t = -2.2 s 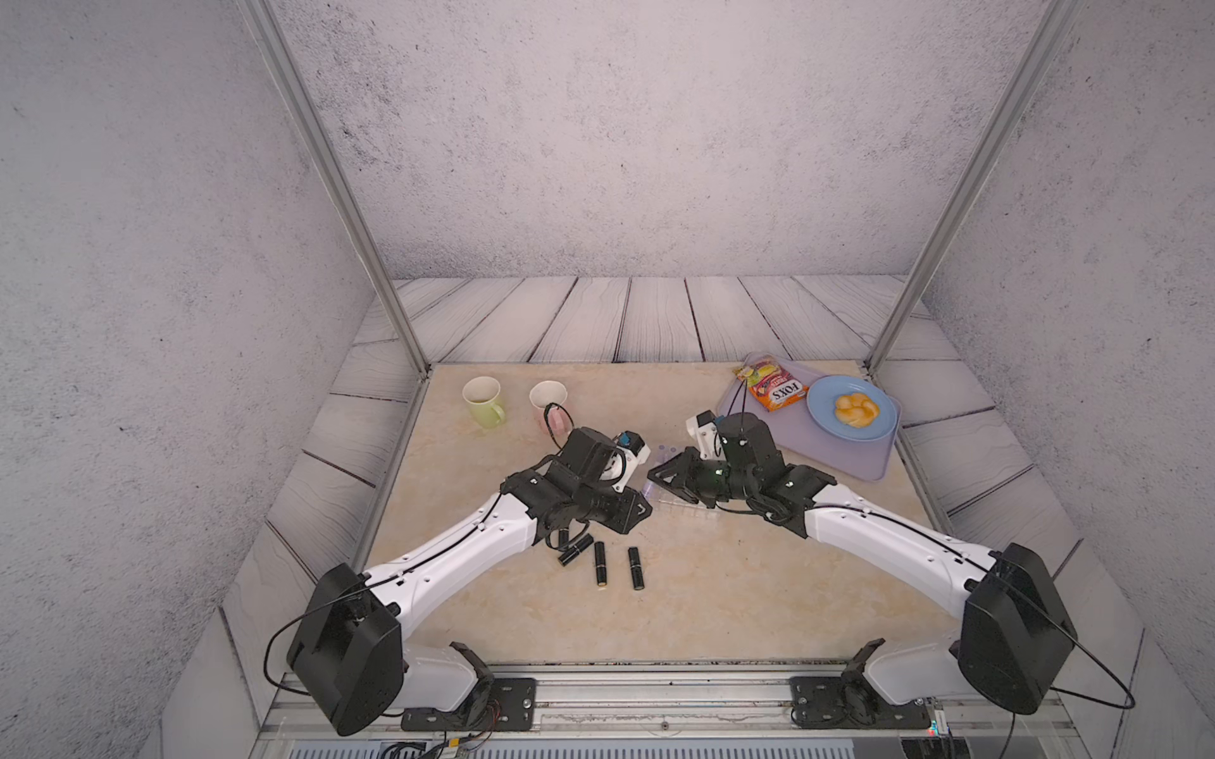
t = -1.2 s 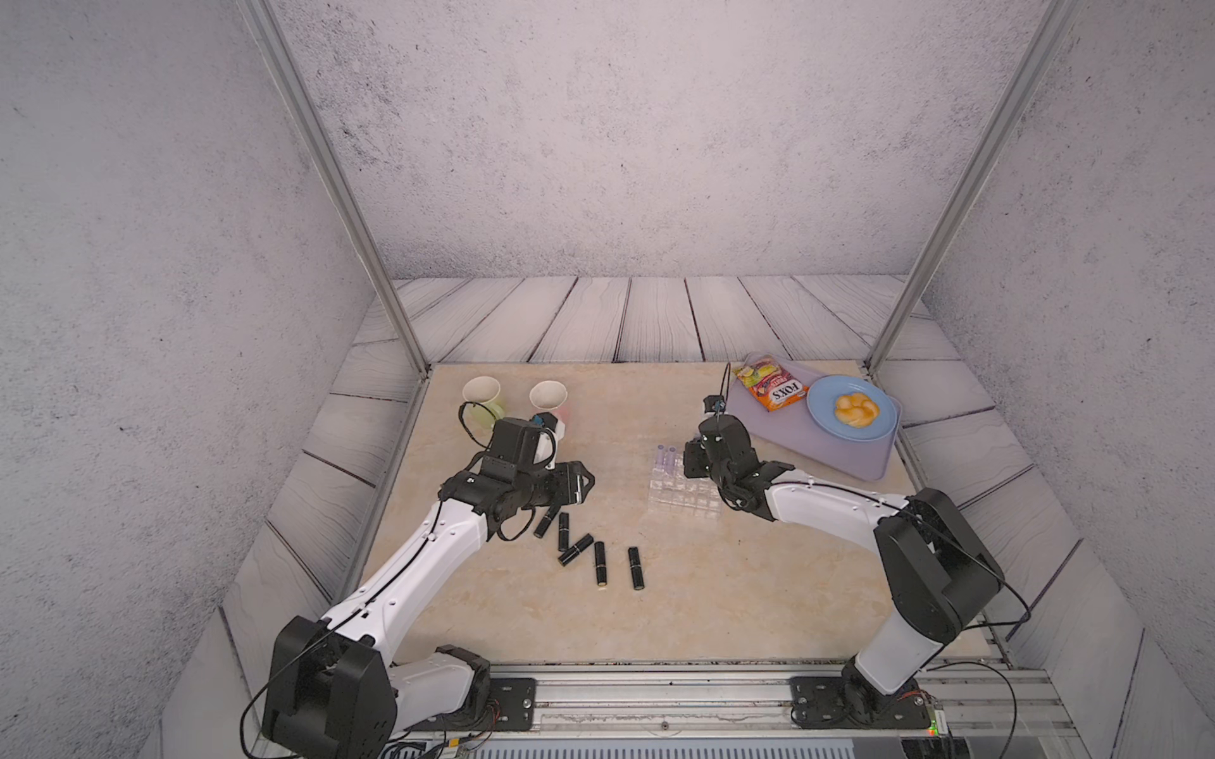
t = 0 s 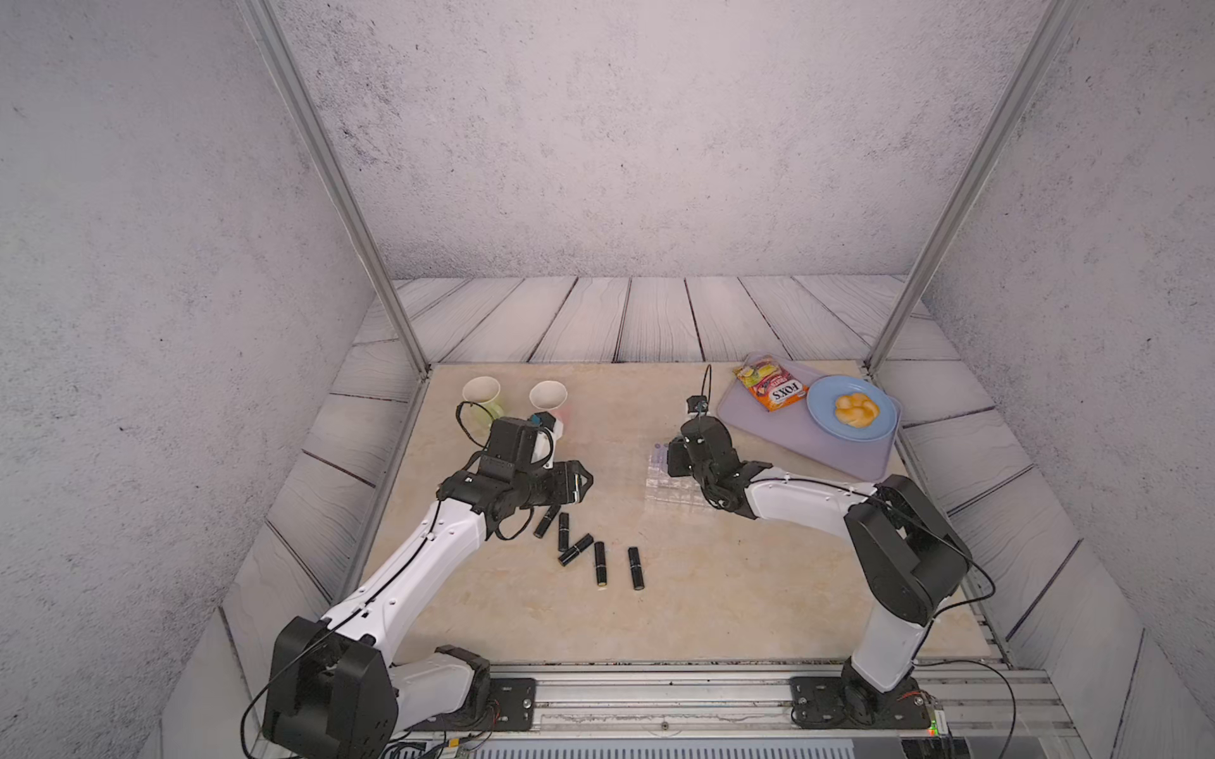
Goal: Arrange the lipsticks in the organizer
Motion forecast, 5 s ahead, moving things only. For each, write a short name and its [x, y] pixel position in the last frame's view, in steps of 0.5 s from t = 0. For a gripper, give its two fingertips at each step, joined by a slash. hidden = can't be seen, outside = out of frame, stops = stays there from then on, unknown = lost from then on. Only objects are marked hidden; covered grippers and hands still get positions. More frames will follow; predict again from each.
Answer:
black lipstick: [636, 567] [636, 567] [636, 567] [636, 567] [639, 567] [644, 567] [644, 539] [661, 528] [677, 503] [687, 481] [691, 466]
left gripper: [592, 476]/[590, 484] [568, 482]/[566, 492] [538, 493]/[535, 504] [529, 497]/[525, 509] [530, 497]/[527, 509] [532, 497]/[528, 509] [581, 478]/[579, 488] [611, 484]/[613, 490] [621, 488]/[623, 493] [618, 484]/[619, 491] [611, 479]/[611, 487]
right gripper: [670, 463]/[674, 454] [683, 474]/[684, 454] [658, 532]/[658, 511] [629, 566]/[641, 553] [629, 565]/[646, 558] [636, 564]/[649, 558] [640, 543]/[642, 533] [653, 537]/[657, 531] [670, 513]/[675, 507] [680, 489]/[687, 484] [684, 473]/[692, 468]

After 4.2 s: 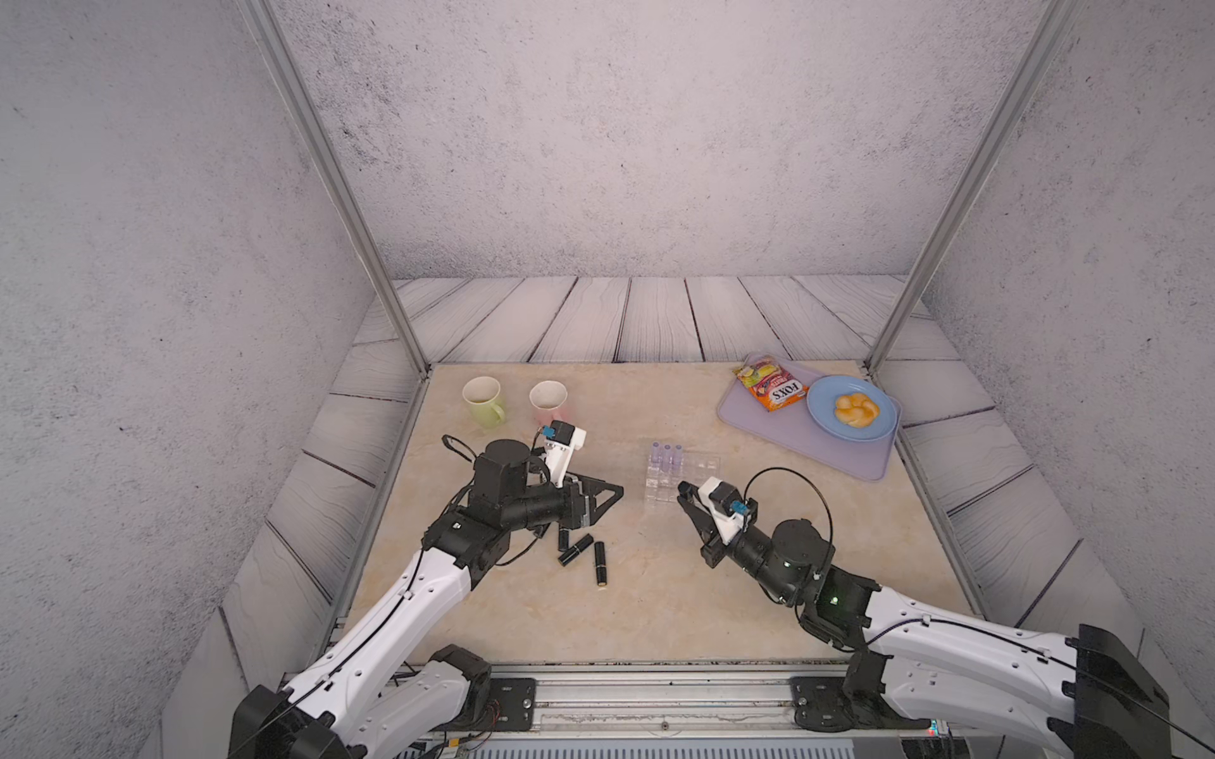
black lipstick: [685, 490] [689, 475] [692, 460] [695, 448] [695, 449] [695, 451] [696, 450] [697, 445] [697, 438] [691, 442] [689, 446]
left gripper: [623, 488]/[625, 493] [615, 482]/[616, 489] [608, 477]/[607, 485] [602, 472]/[600, 482] [603, 472]/[602, 482] [604, 474]/[602, 483] [601, 476]/[599, 485] [594, 476]/[592, 486] stops
right gripper: [678, 499]/[683, 493] [682, 483]/[689, 478] [686, 467]/[694, 462] [689, 454]/[699, 450] [689, 454]/[700, 450] [689, 455]/[699, 451] [686, 446]/[703, 442] [690, 439]/[705, 438] [697, 433]/[706, 435] [689, 438]/[699, 444] [681, 444]/[697, 450]

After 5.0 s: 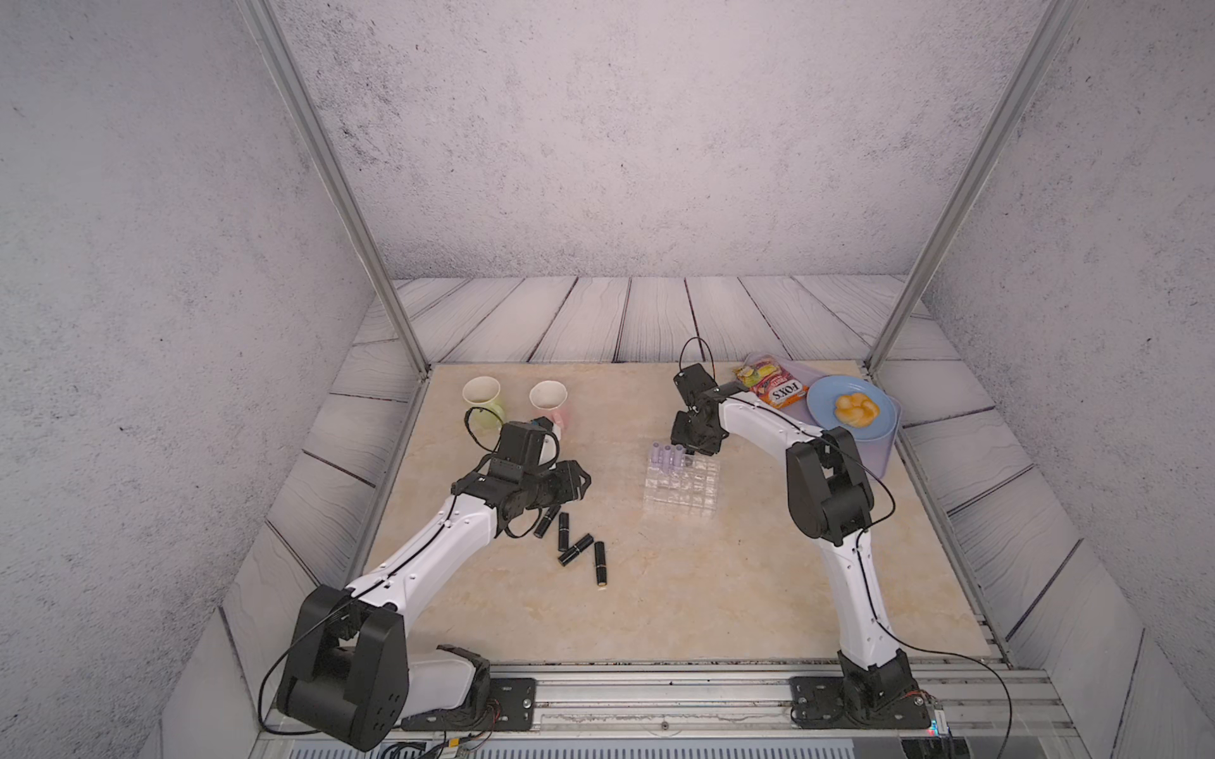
left gripper: [590, 476]/[589, 484] [591, 476]/[589, 484] [592, 475]/[590, 484] [592, 474]/[590, 484] [591, 474]/[589, 484] [590, 474]/[589, 484] [590, 475]/[588, 484] [589, 476]/[587, 485] [591, 469]/[589, 478] [596, 451]/[594, 460] [602, 433]/[600, 442]
right gripper: [681, 444]/[697, 450] [681, 445]/[695, 447] [681, 445]/[694, 444] [682, 446]/[694, 442] [686, 447]/[698, 444] [689, 448]/[702, 446] [687, 448]/[700, 447] [685, 452]/[699, 450] [689, 444]/[703, 440] [704, 419]/[714, 411] [720, 395]/[725, 381]

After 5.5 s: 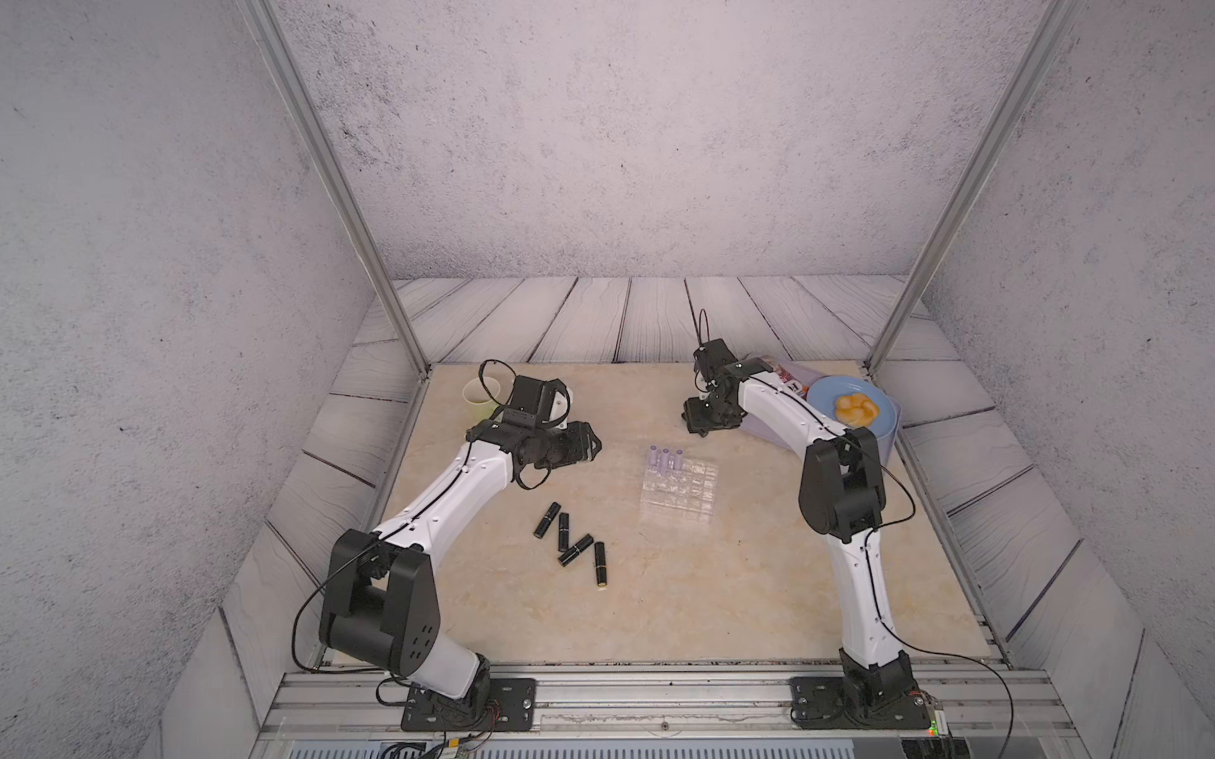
black lipstick: [695, 423] [699, 421] [704, 419] [697, 426] [689, 433] [673, 438] [667, 445] [664, 474] [661, 490] [655, 487] [649, 482]
left gripper: [602, 442]/[600, 452] [600, 442]/[598, 452] [600, 442]/[598, 452] [632, 452]/[632, 460] [664, 463]/[665, 469] [673, 466]/[675, 473] [673, 470]/[675, 477] [667, 462]/[669, 468] [663, 465]/[665, 471] stops
right gripper: [689, 419]/[704, 429] [691, 421]/[706, 425] [697, 419]/[710, 417] [690, 431]/[699, 428] [683, 443]/[688, 438] [668, 448]/[671, 441] [661, 454]/[664, 448] [657, 485]/[662, 479] [654, 502]/[660, 495] [650, 499]/[654, 491] [645, 498]/[649, 491]

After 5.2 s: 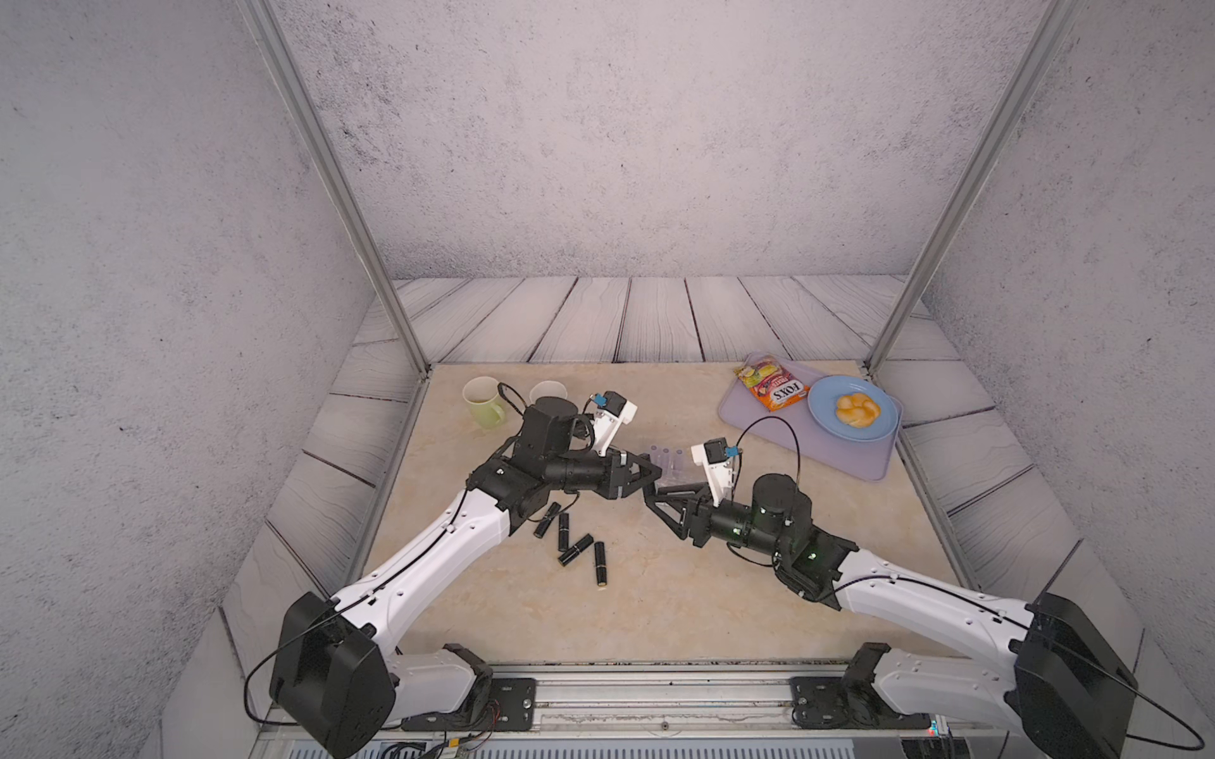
black lipstick: [647, 480] [651, 475] [652, 471] [645, 472] [632, 474] [626, 484] [631, 499] [641, 491] [677, 460] stops
left gripper: [661, 469]/[661, 476] [664, 472]/[665, 479] [666, 474]/[668, 482] [661, 474]/[662, 480] [648, 474]/[650, 481] [642, 483]/[644, 488] [645, 493]/[647, 499] [641, 490]/[636, 506] [629, 485]/[606, 525] [614, 482]/[597, 520] [599, 479]/[588, 516]
right gripper: [644, 499]/[647, 491] [645, 497]/[648, 490] [644, 496]/[648, 490] [644, 498]/[648, 490] [657, 496]/[662, 487] [646, 484]/[648, 477] [633, 479]/[637, 474] [638, 478]/[643, 472] [676, 455]/[678, 447] [678, 461]/[682, 453] [680, 467]/[685, 458]

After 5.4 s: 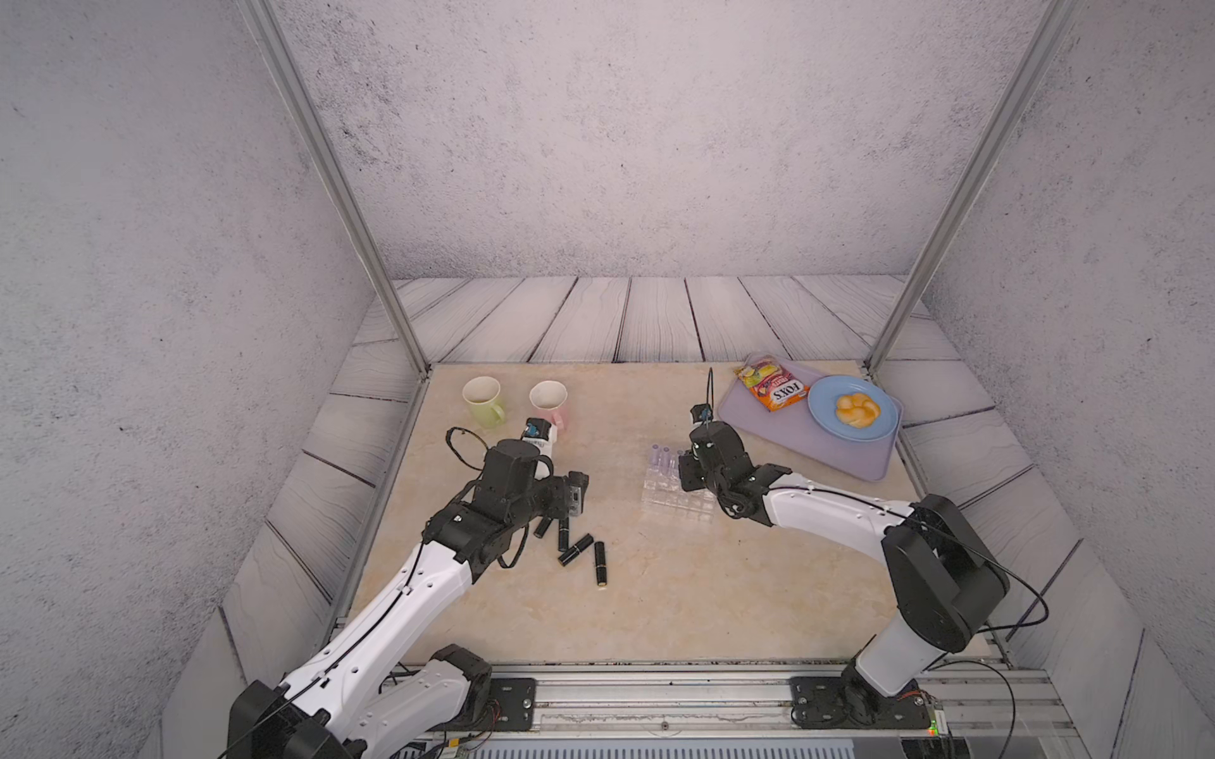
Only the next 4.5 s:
left gripper: [587, 476]/[581, 512] [581, 476]/[576, 511] [562, 498]/[555, 526] [543, 512]/[532, 534] [528, 503]/[514, 522] [545, 506]/[528, 526] [553, 511]/[529, 527] [557, 517]/[533, 526] stops
right gripper: [681, 472]/[687, 463] [683, 472]/[687, 457] [656, 504]/[656, 485] [623, 536]/[617, 514] [594, 552]/[585, 529] [617, 525]/[610, 505] [626, 524]/[621, 505] stops

